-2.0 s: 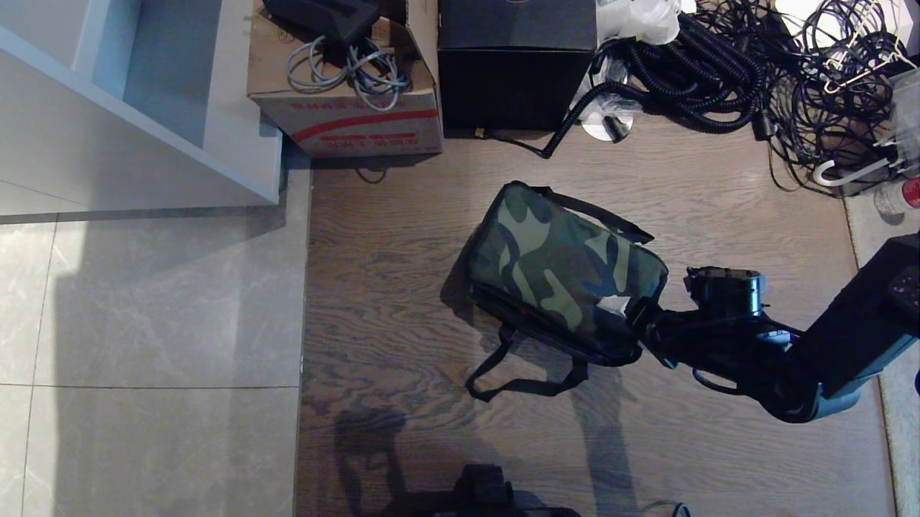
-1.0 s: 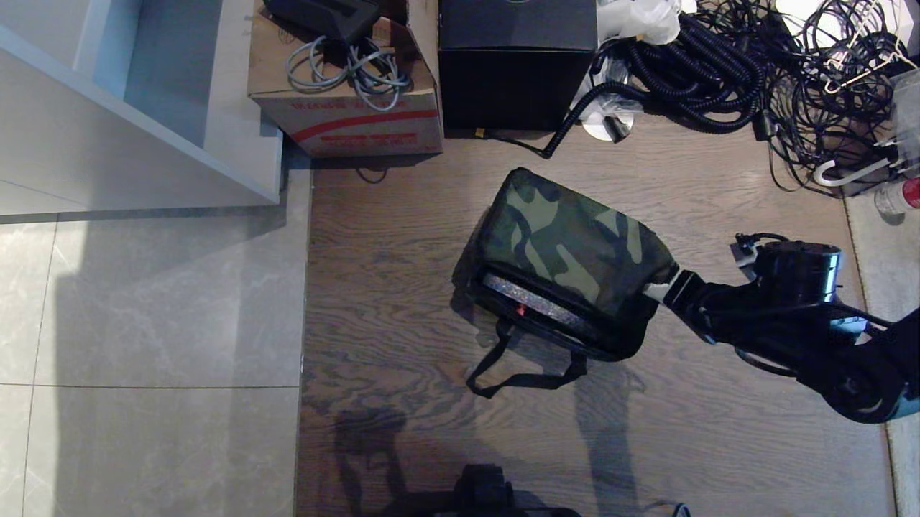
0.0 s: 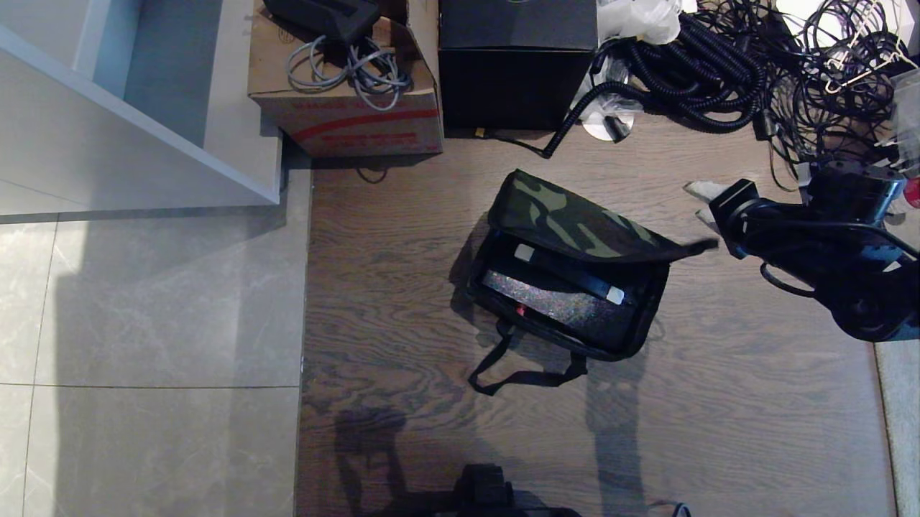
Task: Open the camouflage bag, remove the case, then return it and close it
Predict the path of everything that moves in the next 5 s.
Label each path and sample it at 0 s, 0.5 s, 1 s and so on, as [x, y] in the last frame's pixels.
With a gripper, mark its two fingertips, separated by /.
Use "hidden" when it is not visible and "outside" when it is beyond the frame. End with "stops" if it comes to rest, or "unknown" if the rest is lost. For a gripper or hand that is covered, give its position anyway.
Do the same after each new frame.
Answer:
camouflage bag with red lining: [569, 267] [568, 269] [567, 270] [566, 270] [565, 269] [565, 267] [565, 266] [566, 266] [572, 253] [576, 245] [579, 241]
robot's right gripper: [686, 190]/[699, 215] [688, 189]/[710, 223] [640, 272]/[669, 312] [615, 290]/[648, 331] [596, 284]/[628, 322] [605, 253]/[624, 303] [610, 240]/[619, 280] [624, 251]/[624, 253] [670, 195]/[671, 198] [669, 202]/[680, 216] [692, 164]/[717, 189]

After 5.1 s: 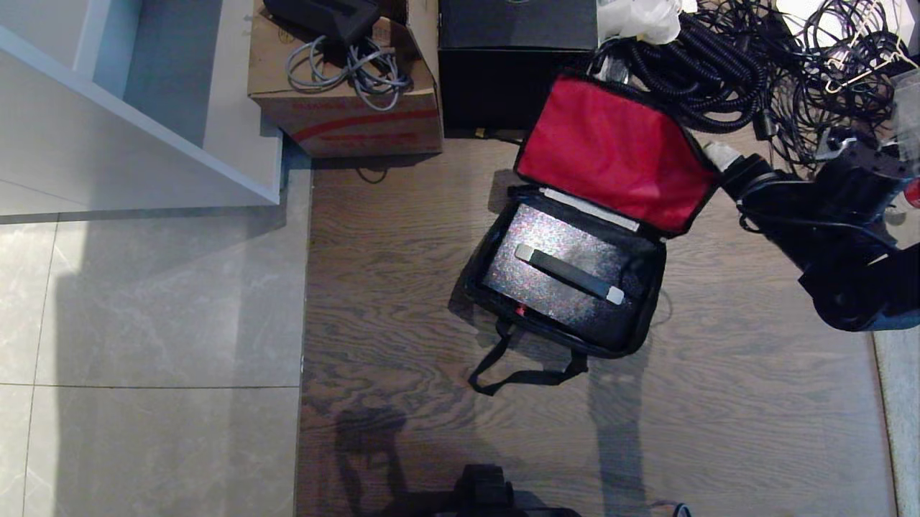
camouflage bag with red lining: [579, 240] [572, 258] [568, 266] [568, 266] [568, 266] [568, 266] [568, 266] [568, 266] [568, 266] [567, 269] [561, 287]
glittery case with handle: [565, 280] [565, 280] [565, 280] [565, 280] [565, 280] [565, 280] [565, 280] [565, 280] [565, 280] [564, 283] [559, 299]
robot's right gripper: [704, 150]/[732, 177] [711, 139]/[745, 169] [744, 242]/[764, 254] [837, 434]/[838, 433] [893, 515]/[895, 514] outside outside stops

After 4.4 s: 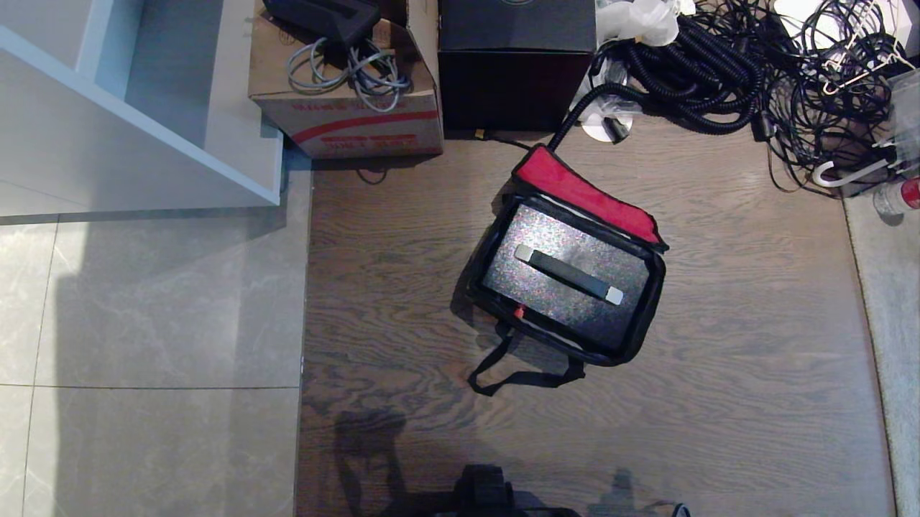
camouflage bag with red lining: [568, 266] [562, 284] [556, 302] [550, 319] [549, 322] stops
glittery case with handle: [565, 280] [560, 296] [554, 311] [549, 326] [548, 329] stops
robot's right gripper: outside outside outside outside outside outside outside outside outside [803, 363]/[805, 363] [666, 263]/[667, 263]

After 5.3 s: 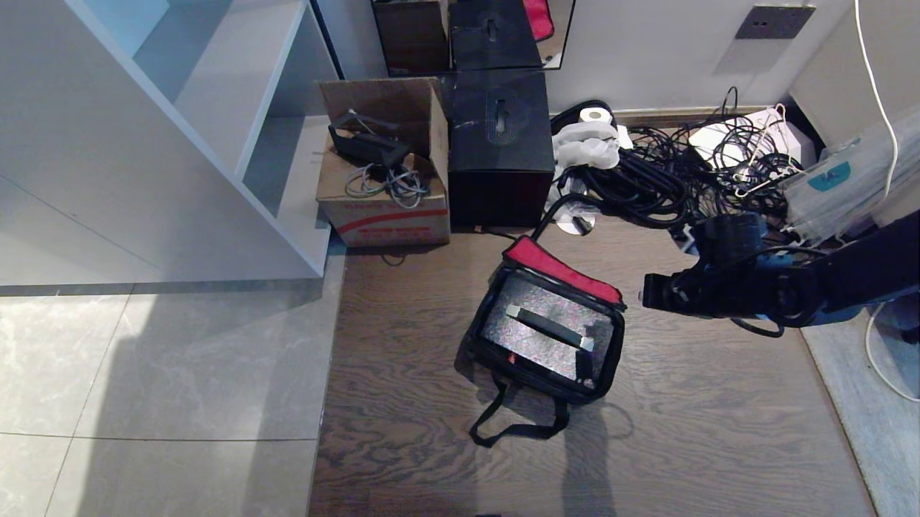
camouflage bag with red lining: [548, 327] [548, 327] [548, 327] [548, 327] [548, 327] [549, 327] [553, 327] [566, 329] [581, 334] stops
glittery case with handle: [546, 333] [546, 333] [546, 333] [546, 333] [546, 333] [546, 333] [550, 331] [563, 332] [578, 339] stops
robot's right gripper: [642, 301]/[643, 301] [629, 362]/[649, 366] [605, 344]/[643, 351] [608, 353]/[655, 355] [603, 356]/[651, 355] [621, 364]/[646, 362] [638, 360]/[639, 360] [670, 359]/[671, 358] [686, 367]/[688, 366] [666, 369]/[693, 365] [682, 358]/[714, 354]

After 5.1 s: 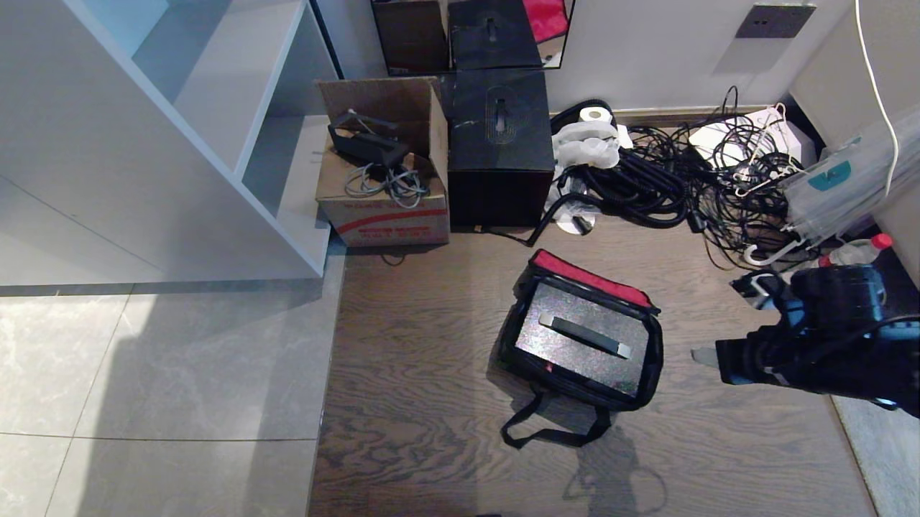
camouflage bag with red lining: [582, 336] [582, 336] [582, 336] [582, 336] [582, 336] [582, 336] [584, 330] [589, 311] [594, 301] stops
glittery case with handle: [581, 342] [581, 342] [581, 342] [581, 342] [581, 342] [581, 342] [582, 337] [589, 320] [594, 311] stops
robot's right gripper: [693, 360]/[723, 356] [820, 433]/[821, 432] outside outside outside stops

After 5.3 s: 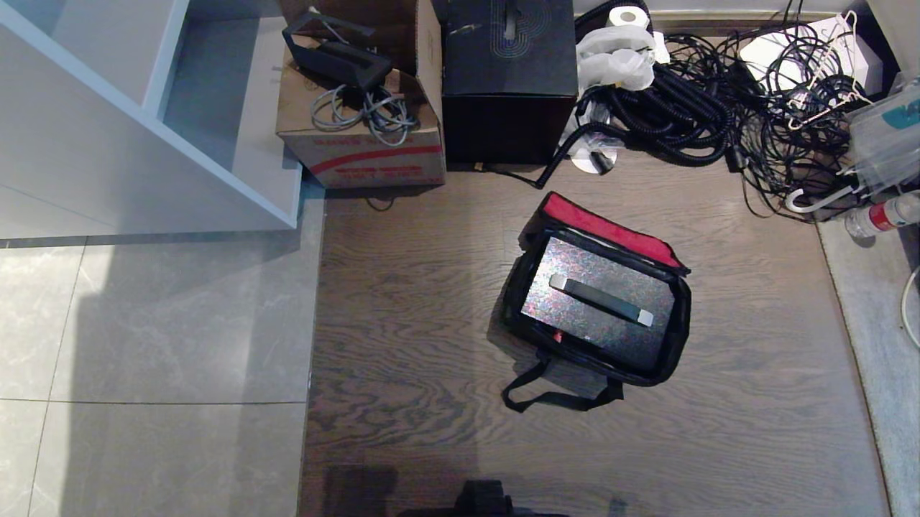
camouflage bag with red lining: [597, 294] [597, 294] [597, 294] [597, 294] [597, 294] [597, 294] [597, 294] [599, 280] stops
glittery case with handle: [597, 304] [597, 304] [597, 304] [597, 304] [597, 304] [597, 304] [597, 304] [599, 286] [601, 280] stops
robot's right gripper: outside [845, 380]/[846, 380] [631, 328]/[641, 326] [584, 334]/[613, 313] [597, 331]/[627, 288] [586, 319]/[619, 275] [593, 316]/[628, 275] [604, 285]/[642, 249] [618, 276]/[656, 243] [630, 293]/[668, 263] [625, 300]/[645, 284]

